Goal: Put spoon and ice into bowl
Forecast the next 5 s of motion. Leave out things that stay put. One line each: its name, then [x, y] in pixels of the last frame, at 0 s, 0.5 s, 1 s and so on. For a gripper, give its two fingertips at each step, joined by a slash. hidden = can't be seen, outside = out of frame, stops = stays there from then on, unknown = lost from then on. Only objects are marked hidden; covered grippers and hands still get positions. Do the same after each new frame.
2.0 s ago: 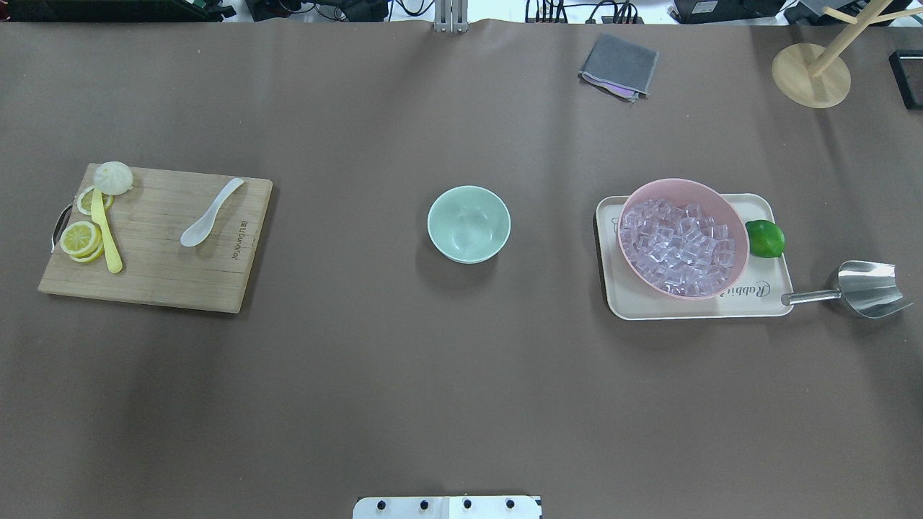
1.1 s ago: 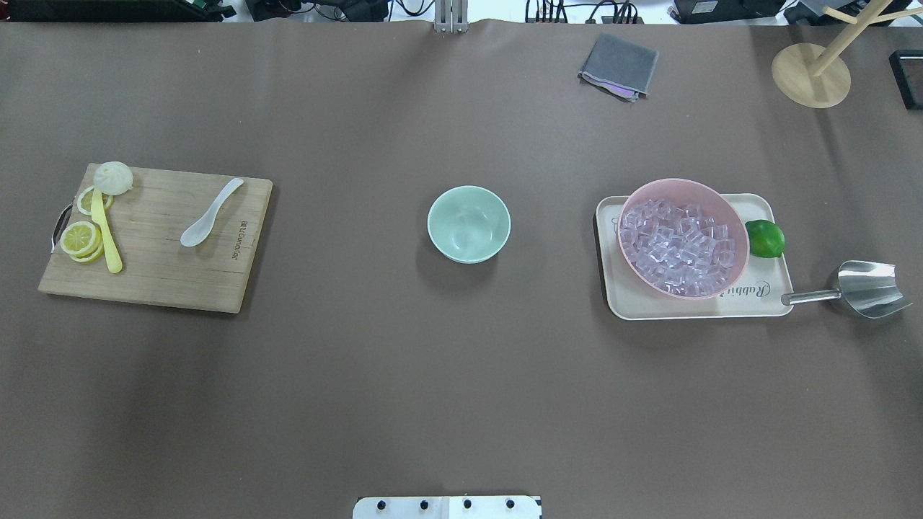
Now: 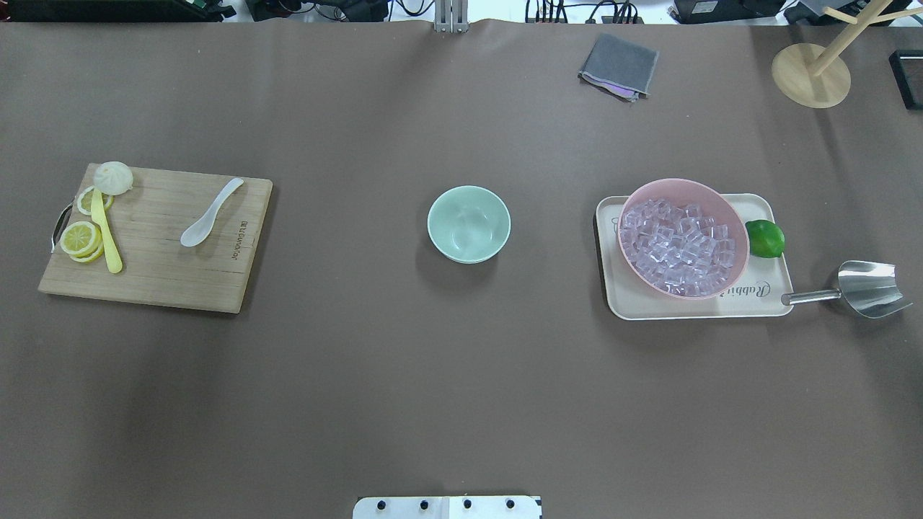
white ceramic spoon: [209, 215] [209, 215] [209, 215] [209, 215] [209, 215] [209, 215] [209, 215] [210, 215] [211, 215] [212, 209] [254, 177]
robot's left gripper: outside outside outside outside/[11, 134] [128, 139]/[170, 155] [199, 182]/[239, 200] [210, 194]/[242, 208] [217, 200]/[236, 208] [220, 201]/[235, 207] [226, 197]/[229, 198] [248, 165]/[252, 164]
robot's right gripper: outside outside outside outside [921, 159]/outside [874, 146]/[918, 139] [858, 144]/[903, 139] [852, 145]/[897, 140] [844, 146]/[889, 140] [827, 141]/[873, 138] [792, 135]/[839, 134]

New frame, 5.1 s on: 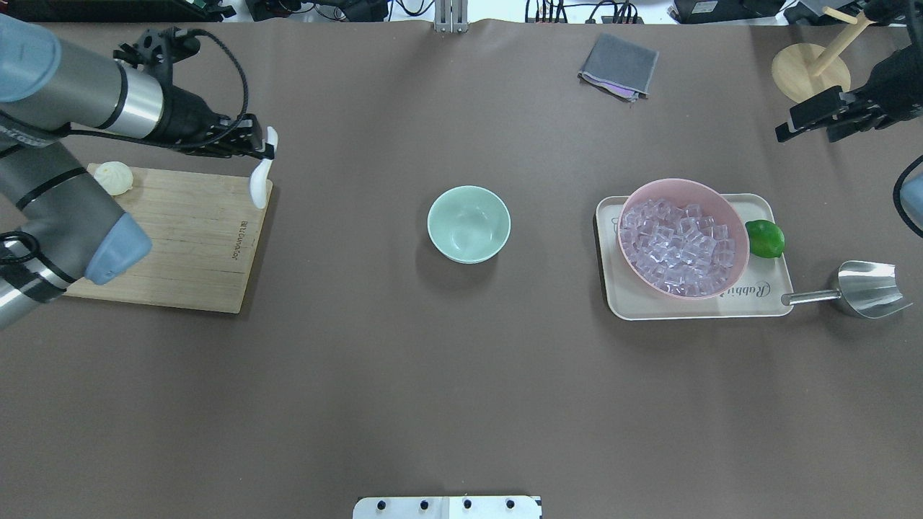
white ceramic spoon: [264, 170] [353, 180] [423, 189] [452, 187] [479, 176] [481, 177] [474, 183] [468, 187] [463, 188] [459, 191] [463, 203]
robot's left gripper: [274, 156]/[277, 155] [380, 167]/[383, 166] [416, 167]/[419, 165] [449, 171]/[452, 169] [473, 154]/[477, 152] [475, 155]/[478, 153] [468, 165]/[472, 163] [463, 166]/[467, 164] [457, 165]/[460, 164] [455, 168]/[458, 167] [455, 169]/[466, 164]
robot's right gripper: [776, 137]/[824, 137] [683, 165]/[734, 163] [646, 184]/[699, 200] [646, 191]/[696, 218] [637, 208]/[684, 235] [644, 220]/[689, 247] [649, 225]/[694, 251] [650, 236]/[695, 261] [643, 247]/[688, 271] [646, 251]/[686, 272] [658, 257]/[674, 265]

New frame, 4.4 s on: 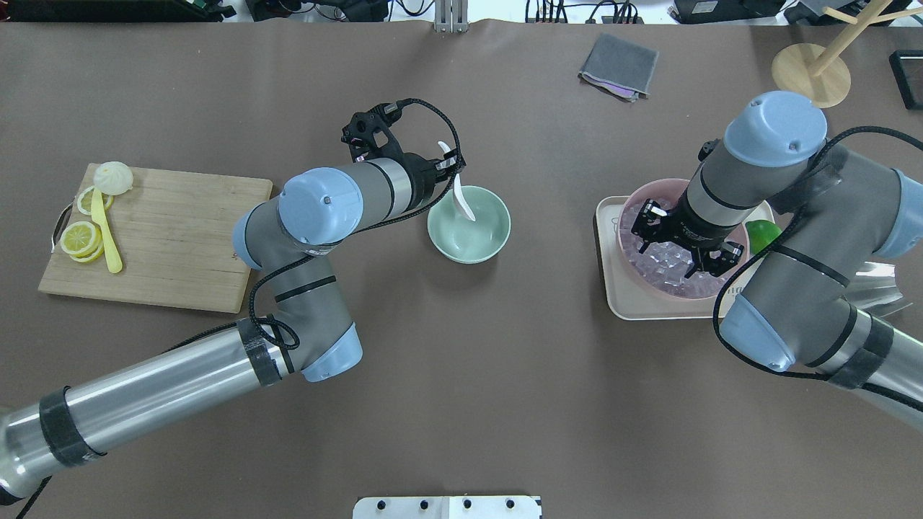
white ceramic spoon: [459, 189] [462, 201] [466, 213] stops
clear ice cube: [668, 255] [672, 247] [677, 239] [637, 222] [580, 201] [517, 200] [478, 224] [467, 249] stops
robot's left gripper: [455, 168]/[458, 166] [457, 168]/[462, 166] [442, 168]/[482, 154] [391, 157]/[435, 142] [197, 118]/[241, 120] [24, 85]/[69, 96] outside/[16, 98] outside/[1, 114] outside outside outside
robot's right gripper: [645, 250]/[686, 272] [656, 256]/[676, 266] [662, 248]/[678, 256] [667, 200]/[684, 210] [594, 175]/[610, 184] [502, 198]/[517, 205] [463, 211]/[482, 219] [455, 209]/[508, 222] [602, 199]/[660, 196] [796, 175]/[847, 161] outside

